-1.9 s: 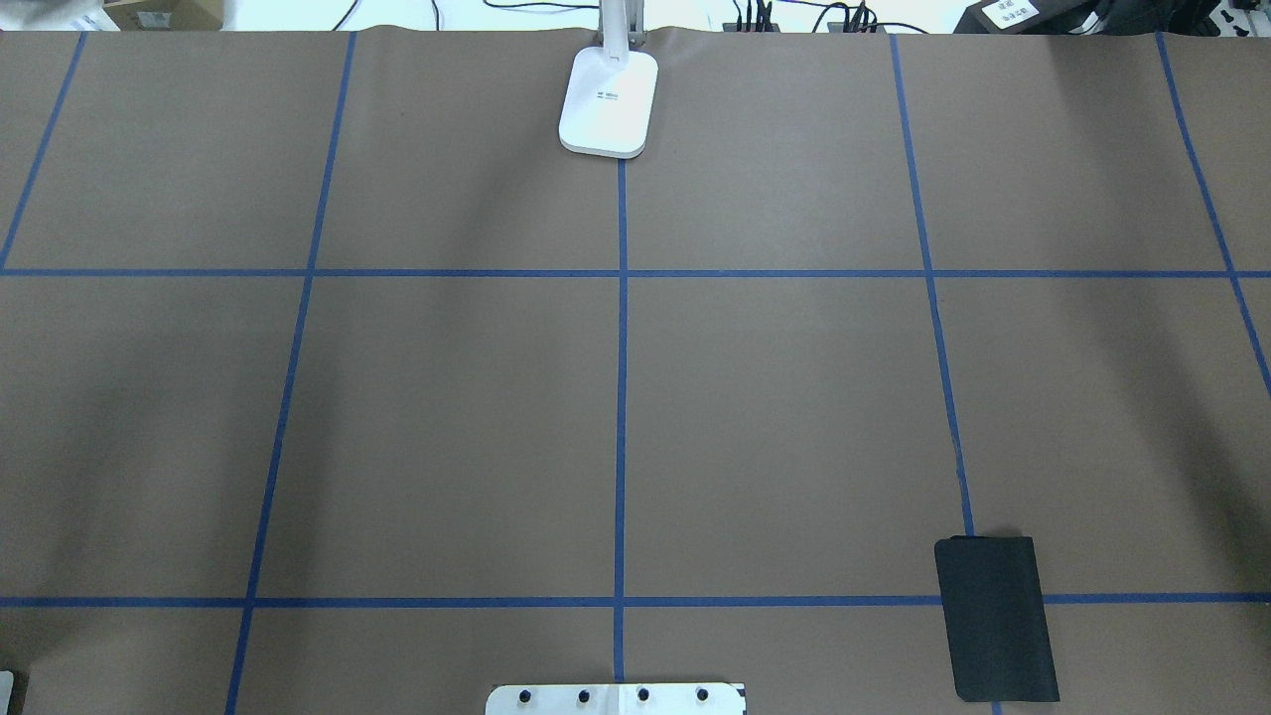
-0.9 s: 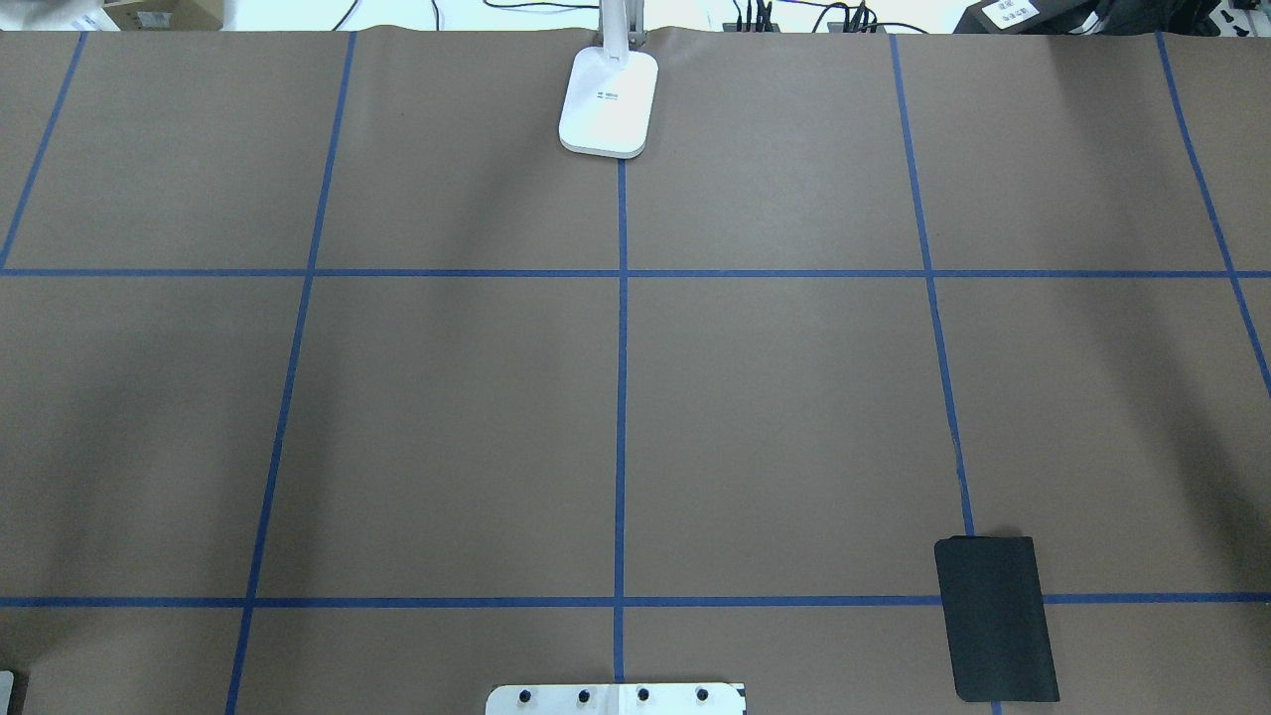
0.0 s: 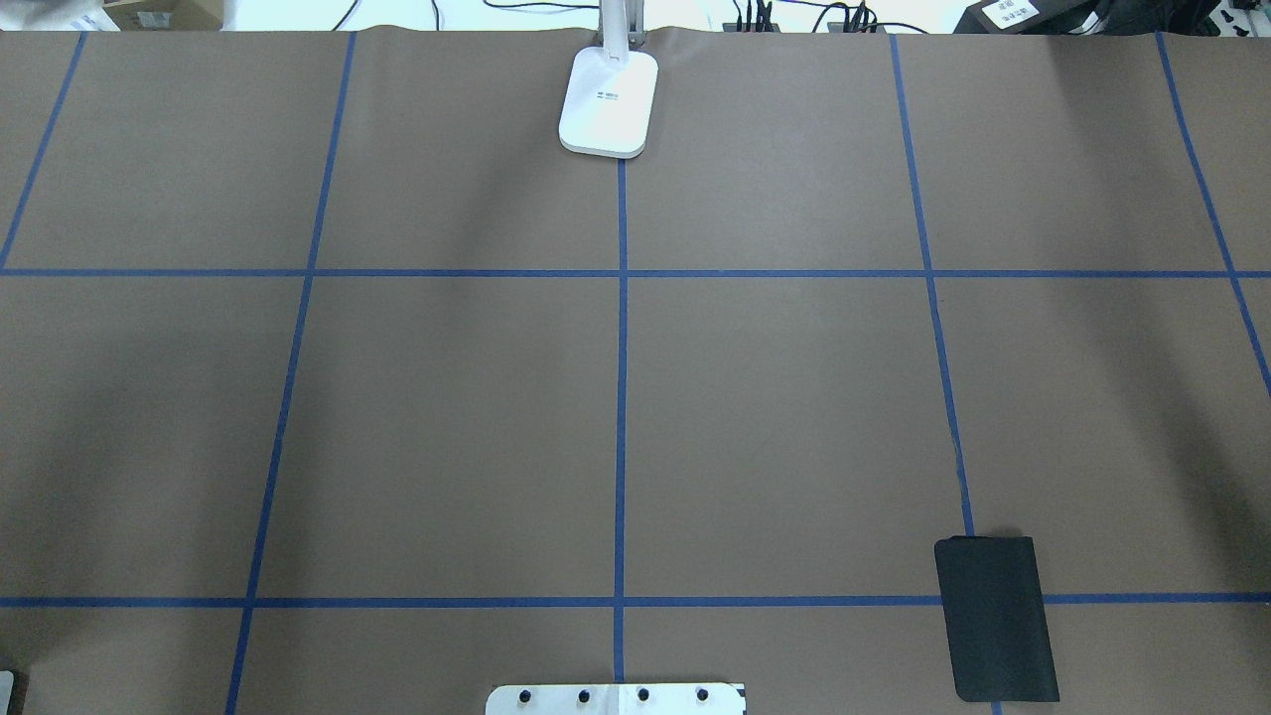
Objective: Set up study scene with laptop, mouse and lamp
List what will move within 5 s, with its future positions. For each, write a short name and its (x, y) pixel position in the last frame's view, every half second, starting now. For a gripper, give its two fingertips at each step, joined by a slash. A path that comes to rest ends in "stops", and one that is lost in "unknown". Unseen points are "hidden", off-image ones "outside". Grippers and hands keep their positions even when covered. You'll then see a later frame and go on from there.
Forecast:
grey laptop: (6, 693) (6, 693) (6, 693) (6, 691) (6, 690) (6, 688) (6, 687) (9, 683) (15, 672) stops

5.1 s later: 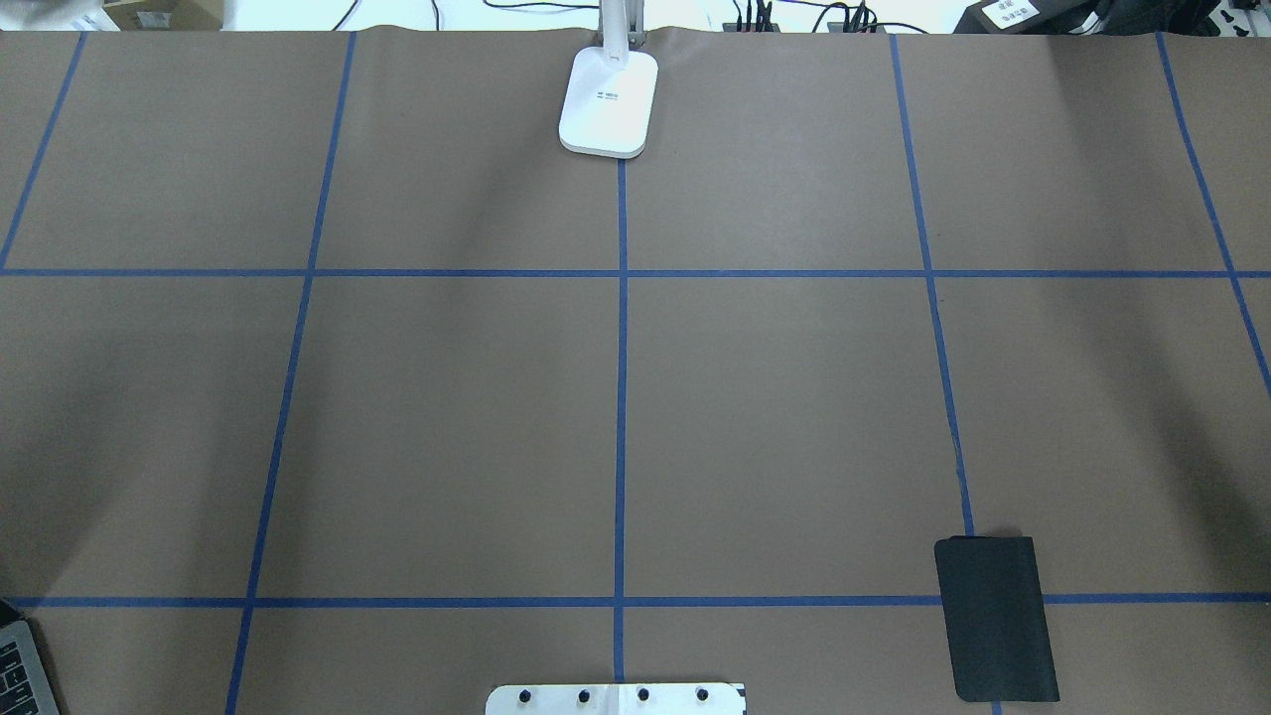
grey laptop: (20, 667) (22, 666) (24, 665) (31, 659) (37, 654) (44, 631) (44, 579) (43, 525) (47, 466) (56, 437) (63, 417)

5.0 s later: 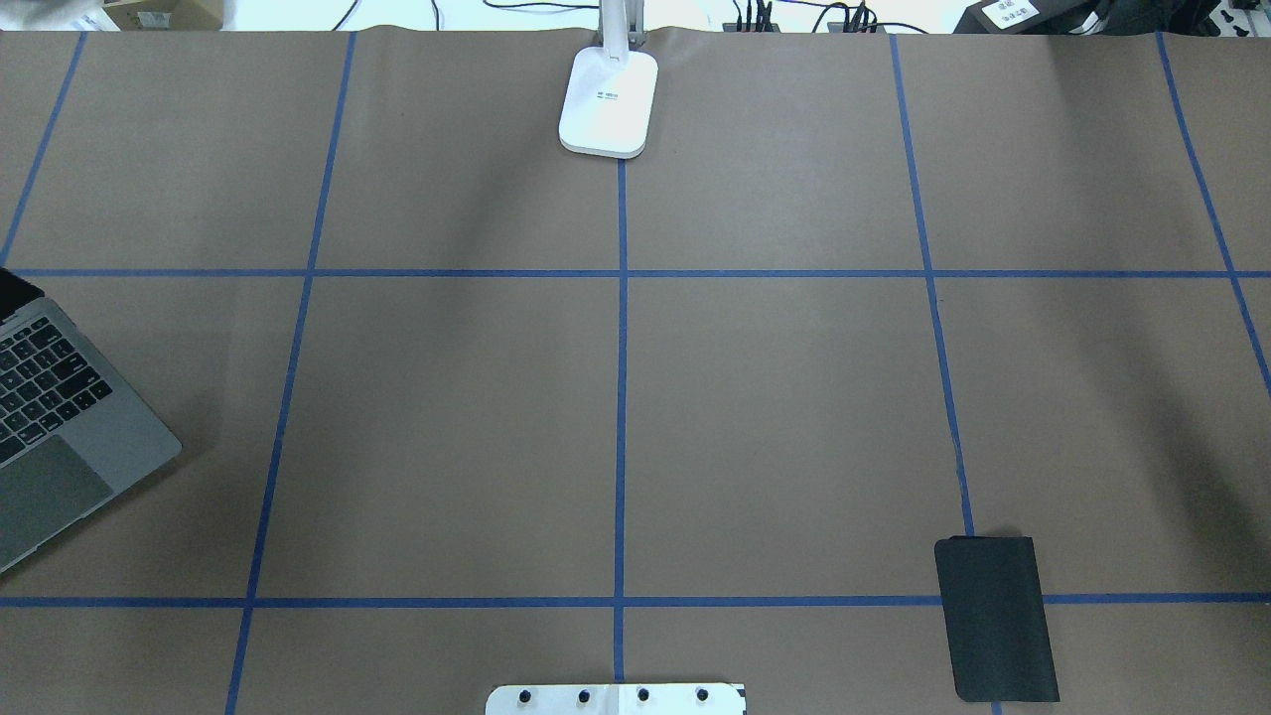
grey laptop: (64, 417) (71, 375) (84, 346) (97, 319) (116, 294) (155, 274) (199, 257) (251, 277) (302, 298) (331, 312) (345, 318)
robot's left gripper: outside outside outside outside outside outside outside (33, 200)/(33, 203) (118, 208)/(118, 211) (167, 206)/(166, 209) (189, 204)/(189, 207)

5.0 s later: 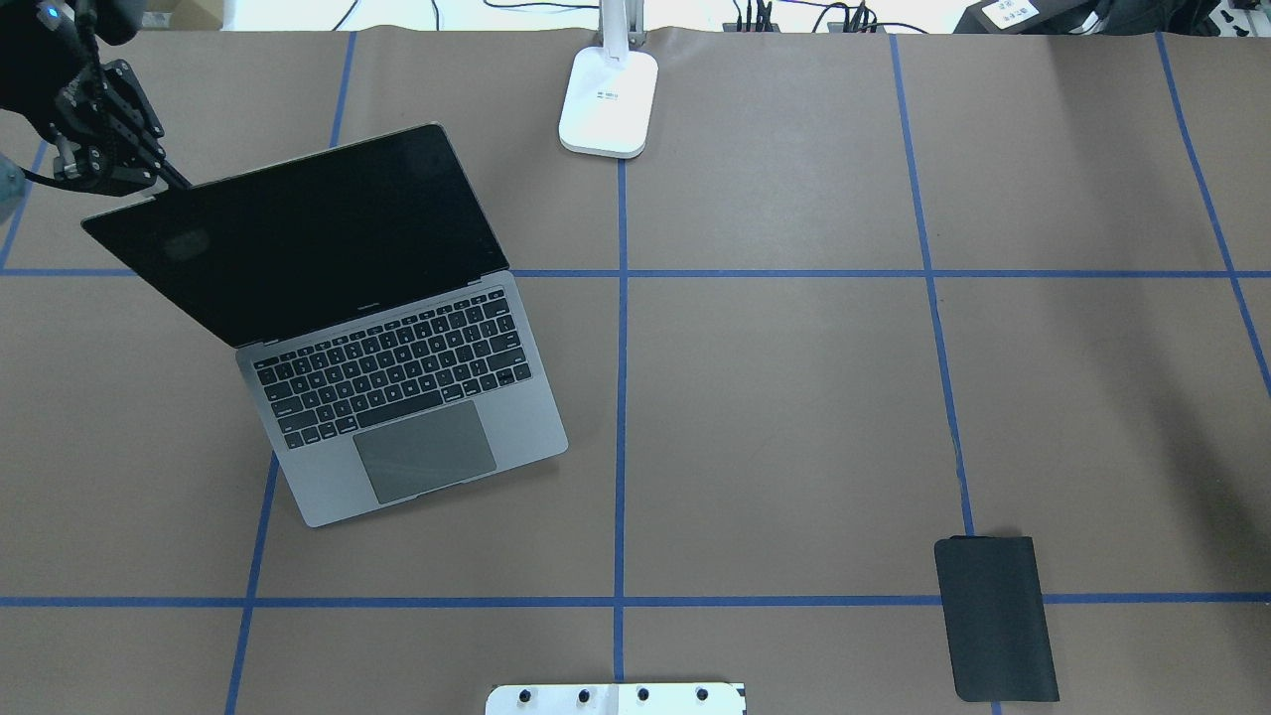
grey laptop: (346, 318) (357, 323) (372, 320) (388, 317) (401, 311) (403, 299) (405, 287) (408, 268) stops
robot's left gripper: (190, 204)/(189, 207) (221, 198)/(220, 201) (260, 188)/(259, 191) (281, 183)/(280, 186) (299, 158)/(297, 162) (309, 147)/(308, 150) (307, 141)/(306, 144) (316, 122)/(315, 125) (324, 120)/(323, 124) (325, 126)/(325, 129) (330, 100)/(323, 142)

